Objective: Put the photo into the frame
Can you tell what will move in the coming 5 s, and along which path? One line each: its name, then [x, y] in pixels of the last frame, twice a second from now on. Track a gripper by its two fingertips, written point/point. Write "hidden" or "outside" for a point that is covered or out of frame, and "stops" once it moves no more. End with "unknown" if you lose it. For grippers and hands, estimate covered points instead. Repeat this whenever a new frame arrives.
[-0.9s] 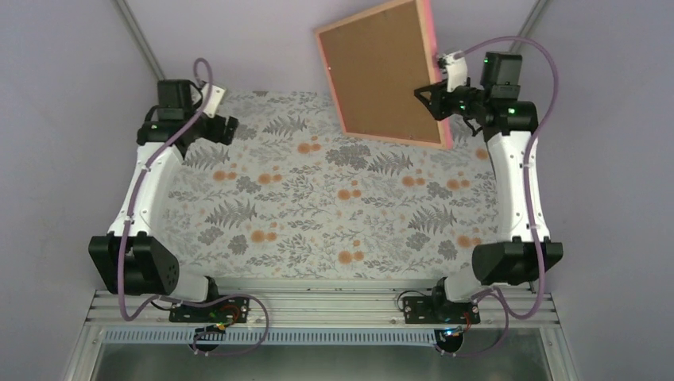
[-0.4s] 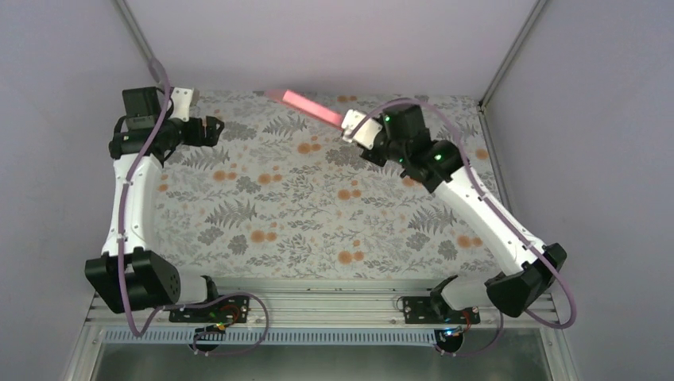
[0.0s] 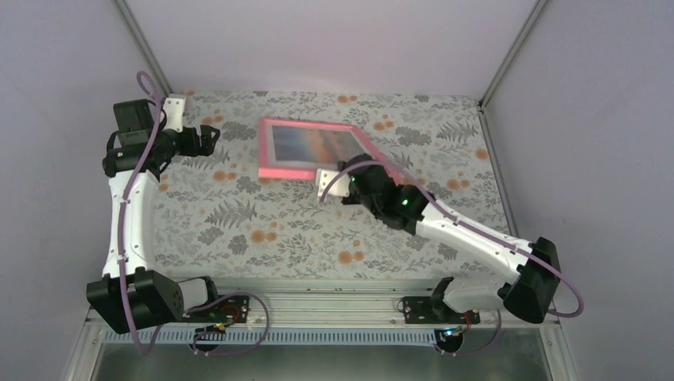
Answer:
pink picture frame with sunset photo: [319, 149] [317, 177] [313, 188] stops
robot's left gripper: [184, 129]/[218, 132] [186, 130]/[219, 133] [196, 147]/[226, 149] [205, 160]/[233, 161] [210, 166]/[237, 170] [233, 166]/[254, 168] [248, 171]/[266, 173] [287, 143]/[302, 150] [253, 121]/[274, 129] [226, 180]/[250, 179] [224, 208]/[248, 195]
robot's right gripper: [340, 171]/[341, 165] [337, 219]/[337, 206] [328, 246]/[328, 219] [310, 259]/[304, 224] [369, 214]/[375, 183] [390, 220]/[392, 202] [379, 226]/[380, 211] [346, 259]/[343, 242] [336, 230]/[337, 210] [370, 156]/[386, 148] [366, 158]/[383, 156]

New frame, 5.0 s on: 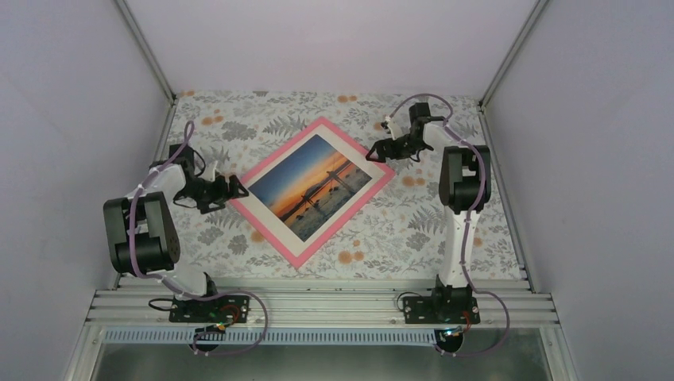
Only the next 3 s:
pink picture frame with sunset photo: [310, 188] [312, 189] [315, 196] [318, 201] stops
robot's left gripper: [224, 206]/[247, 194] [234, 195]/[257, 184] [247, 172]/[269, 169] [252, 169]/[275, 168] [230, 138]/[256, 140] [181, 108]/[209, 109] [186, 149]/[214, 150]
robot's right gripper: [367, 159]/[384, 156] [372, 181]/[386, 177] [383, 226]/[394, 218] [385, 239]/[395, 234] [399, 191]/[415, 181] [421, 137]/[441, 129] [424, 157]/[444, 155]

